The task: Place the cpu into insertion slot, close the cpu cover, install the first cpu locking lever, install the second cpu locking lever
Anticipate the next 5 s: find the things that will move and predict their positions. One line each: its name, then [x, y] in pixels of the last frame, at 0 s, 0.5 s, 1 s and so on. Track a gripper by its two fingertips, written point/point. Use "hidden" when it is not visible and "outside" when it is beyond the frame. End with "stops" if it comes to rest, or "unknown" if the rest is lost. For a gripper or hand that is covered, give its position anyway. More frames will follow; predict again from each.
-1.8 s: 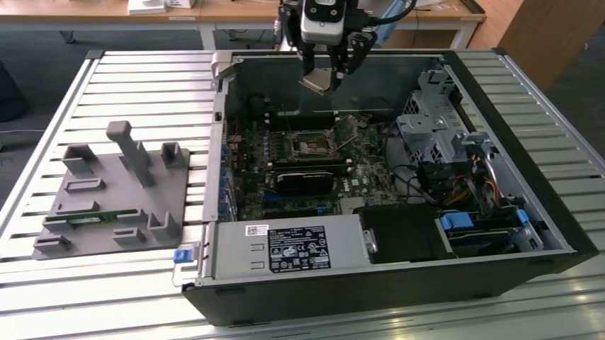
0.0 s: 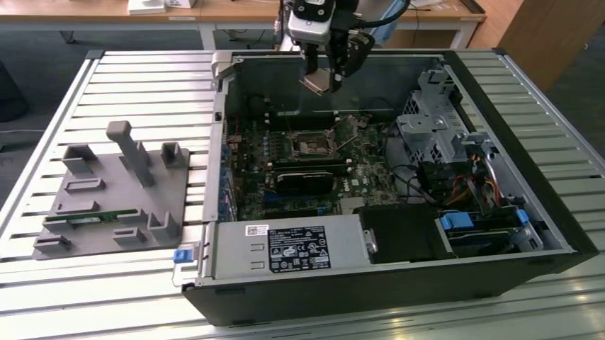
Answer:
gripper: [333, 95]/[312, 81] [333, 96]/[313, 81] [333, 97]/[315, 81] [332, 98]/[316, 82] [332, 99]/[318, 82] [331, 100]/[319, 83] [331, 101]/[320, 83] [330, 102]/[320, 84] [330, 104]/[320, 86] stops

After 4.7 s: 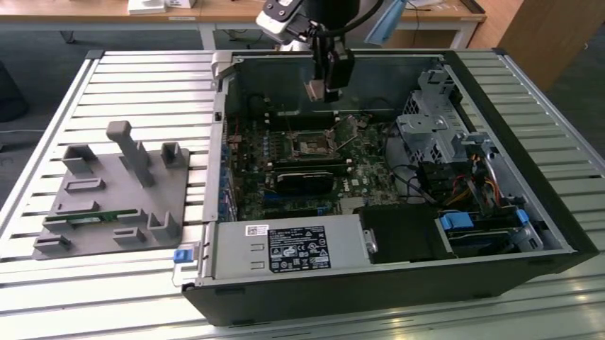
square silver CPU: [320, 90] [320, 92] [320, 94] [320, 96] [320, 98] [320, 99] [320, 101] [320, 103] stops
gripper: [329, 107]/[321, 89] [329, 109]/[321, 91] [328, 112]/[321, 94] [328, 114]/[321, 96] [328, 116]/[320, 98] [328, 117]/[320, 99] [327, 118]/[320, 100] [327, 119]/[320, 102] stops

